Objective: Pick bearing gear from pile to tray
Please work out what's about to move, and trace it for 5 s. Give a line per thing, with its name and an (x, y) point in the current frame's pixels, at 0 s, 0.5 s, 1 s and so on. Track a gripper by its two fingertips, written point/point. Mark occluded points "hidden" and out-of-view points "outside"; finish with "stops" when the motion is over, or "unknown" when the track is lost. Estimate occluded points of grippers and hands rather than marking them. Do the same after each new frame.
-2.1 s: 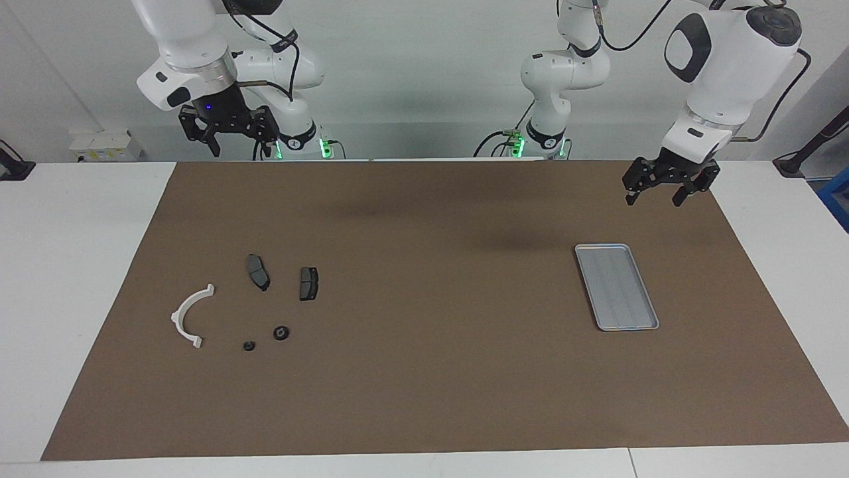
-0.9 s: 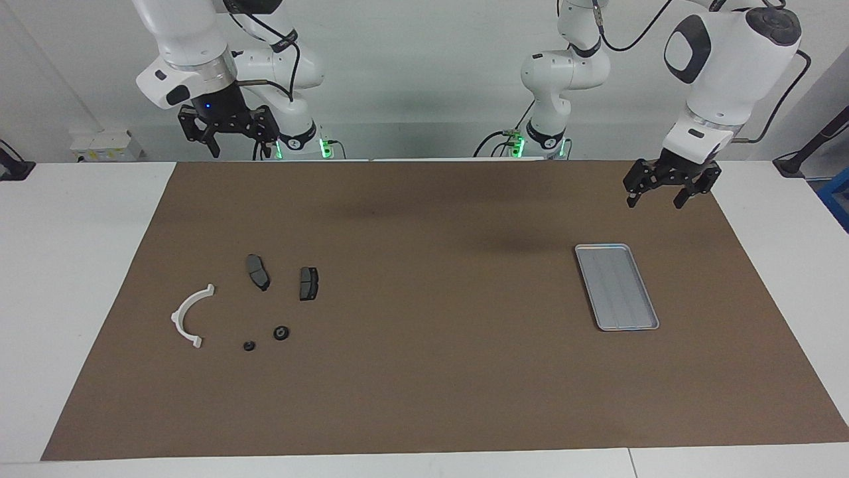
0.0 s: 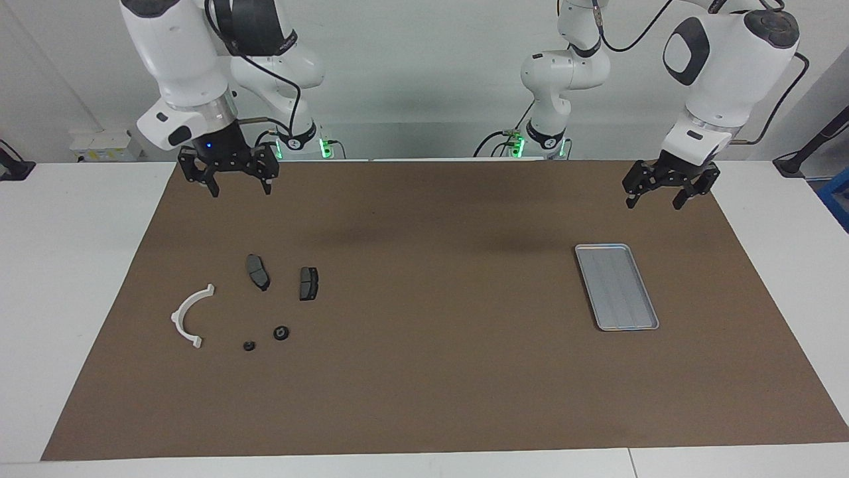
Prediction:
larger black bearing gear: (281, 332) (281, 332) (281, 332) (281, 332) (281, 332) (281, 332) (281, 332) (291, 322) (361, 261) (437, 242) (464, 269)
robot's right gripper: (219, 197)/(266, 195) (235, 285)/(277, 286) (257, 319)/(295, 326) (263, 333)/(297, 341) (263, 333)/(296, 342) (263, 328)/(295, 338) (274, 332)/(288, 336) (271, 325)/(285, 329) (324, 248)/(340, 253) (444, 233)/(457, 239) (457, 272)/(469, 279)

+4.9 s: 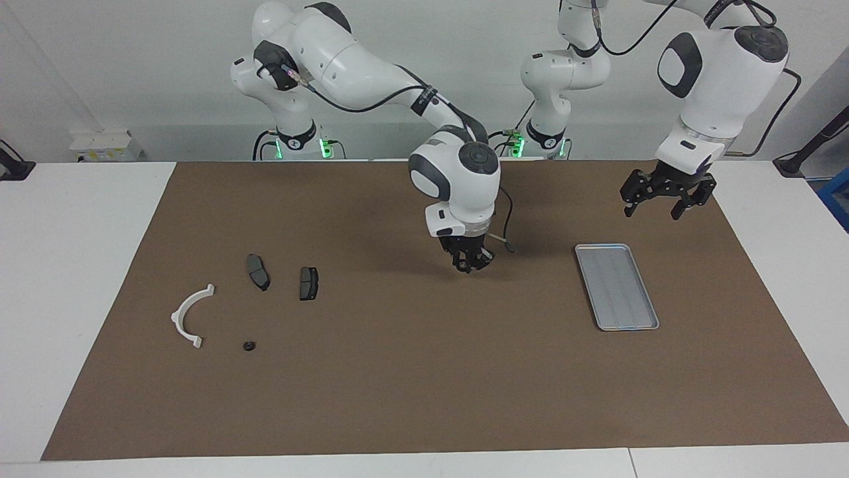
robot's left gripper: (630, 214)/(674, 216) (630, 214)/(674, 216) (629, 216)/(672, 218) (628, 215)/(671, 217) (522, 209)/(561, 212) (458, 264)/(495, 268) (442, 284)/(477, 289) (443, 286)/(476, 292) (451, 280)/(483, 286) (445, 281)/(477, 288) (443, 278)/(474, 285)
robot's right gripper: (456, 266)/(468, 273) (454, 280)/(466, 287) (443, 274)/(464, 288) (333, 281)/(371, 299) (224, 317)/(263, 328) (224, 327)/(261, 336) (231, 331)/(267, 339) (231, 337)/(262, 343) (230, 340)/(260, 346) (233, 343)/(256, 348) (238, 345)/(247, 348)

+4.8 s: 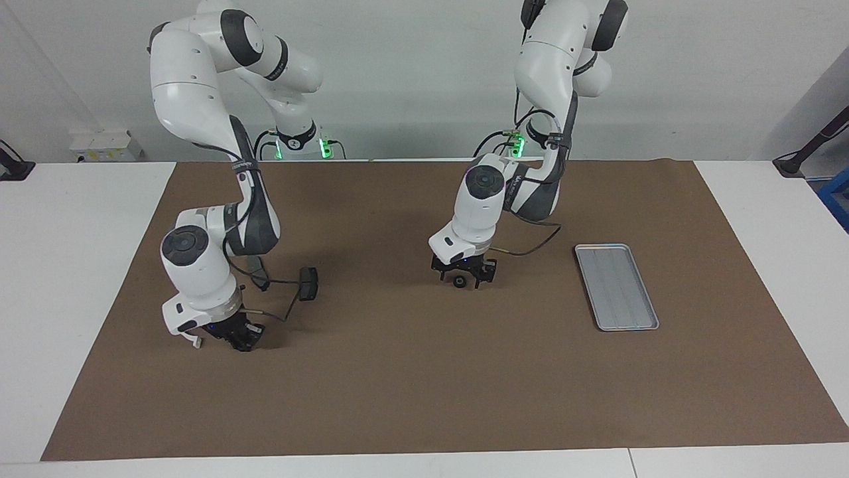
larger black bearing gear: (459, 281) (459, 281) (455, 280) (534, 275) (603, 269) (621, 262) (608, 258) (604, 260) stops
smaller black bearing gear: (245, 347) (242, 332) (256, 255) (325, 220) (397, 223) (437, 248) (444, 272) stops
robot's left gripper: (443, 279)/(475, 286) (444, 277)/(475, 285) (448, 281)/(461, 284) (520, 278)/(534, 281) (635, 258)/(650, 263) (610, 264)/(623, 269) (604, 256)/(617, 261) (598, 259)/(611, 263) (596, 260)/(609, 265) (596, 261)/(609, 265) (599, 251)/(627, 260)
robot's right gripper: (237, 345)/(248, 348) (235, 331)/(245, 333) (249, 251)/(262, 253) (322, 213)/(332, 217) (366, 215)/(375, 220) (438, 248)/(446, 253) (438, 275)/(446, 279) (434, 272)/(451, 282) (415, 272)/(444, 293) (378, 285)/(412, 303) (339, 296)/(376, 308)

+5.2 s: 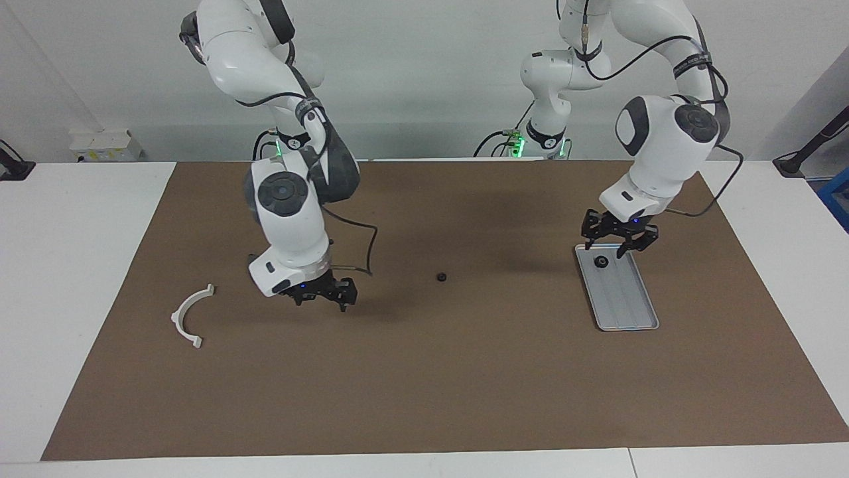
smaller black bearing gear: (442, 278) (442, 278) (442, 278) (442, 278) (442, 278) (442, 278) (442, 278) (442, 278) (442, 278) (446, 277) (464, 275)
robot's left gripper: (589, 247)/(620, 255) (466, 244)/(493, 252) (433, 267)/(459, 274) (430, 273)/(455, 280) (431, 279)/(455, 285) (429, 279)/(453, 285) (428, 278)/(453, 284) (427, 275)/(451, 281) (427, 274)/(451, 280) (433, 276)/(447, 280) (457, 276)/(466, 278)
robot's right gripper: (300, 302)/(341, 308) (223, 284)/(269, 282) (211, 190)/(259, 189) (213, 149)/(262, 150) (206, 155)/(256, 157) stops

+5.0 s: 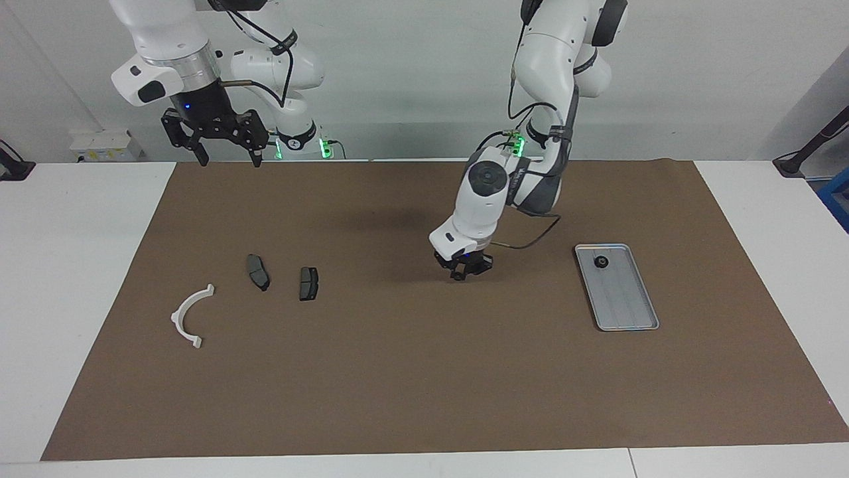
smaller black bearing gear: (456, 276) (618, 247) (622, 270) (619, 283) (616, 296) (614, 307) (622, 308) stops
robot's left gripper: (453, 276)/(462, 278) (616, 244)/(627, 247) (621, 270)/(631, 273) (606, 300)/(616, 303) (608, 304)/(618, 307) (613, 306)/(623, 310) (619, 306)/(631, 311) (606, 285)/(637, 295) (641, 178)/(683, 186) (666, 185)/(708, 184) (667, 192)/(710, 190)

